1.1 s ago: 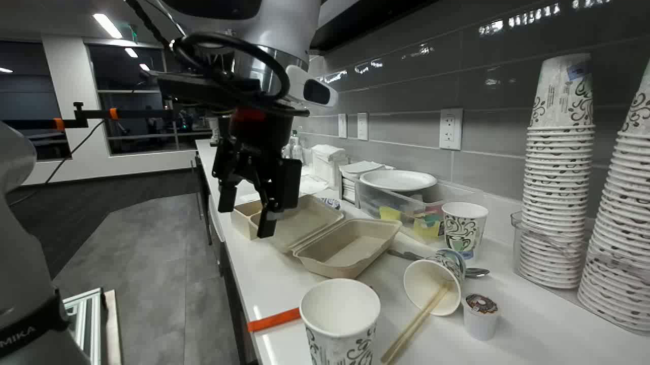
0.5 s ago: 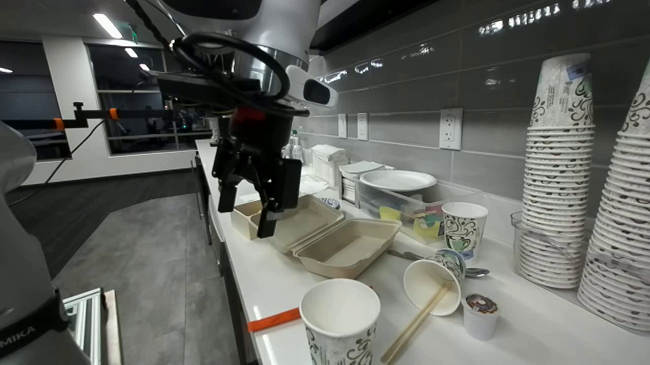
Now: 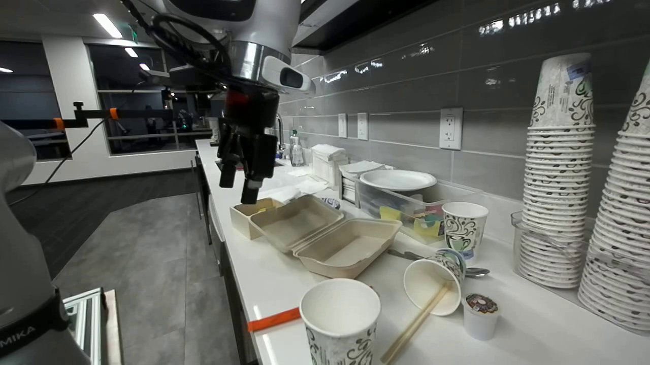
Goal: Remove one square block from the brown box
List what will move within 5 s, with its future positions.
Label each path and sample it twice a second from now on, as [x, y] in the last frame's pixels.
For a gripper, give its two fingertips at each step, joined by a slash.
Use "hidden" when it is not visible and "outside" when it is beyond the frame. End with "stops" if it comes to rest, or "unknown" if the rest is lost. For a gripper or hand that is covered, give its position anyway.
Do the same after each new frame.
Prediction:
gripper: [249, 204]/[227, 190] [212, 172]/[216, 161] [216, 163]/[228, 155] [240, 169]/[249, 160] [242, 170]/[250, 161] [254, 176]/[260, 167] [262, 191]/[268, 183] [270, 204]/[274, 199] [271, 213]/[275, 208] stops

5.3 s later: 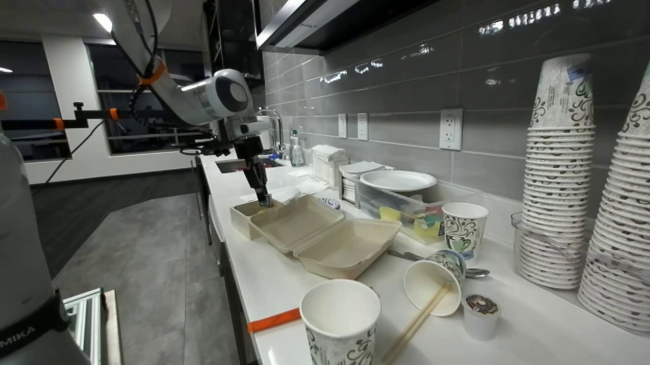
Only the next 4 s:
small square block: [266, 202] [280, 180] [293, 168] [305, 179] hidden hidden hidden hidden hidden
gripper: [264, 200]/[266, 198] [273, 169]/[272, 167] [295, 166]/[291, 165] [307, 182]/[303, 181] [313, 193]/[309, 191] [314, 191]/[305, 188] [304, 177]/[290, 175] [282, 170]/[265, 167] [268, 169]/[250, 166]

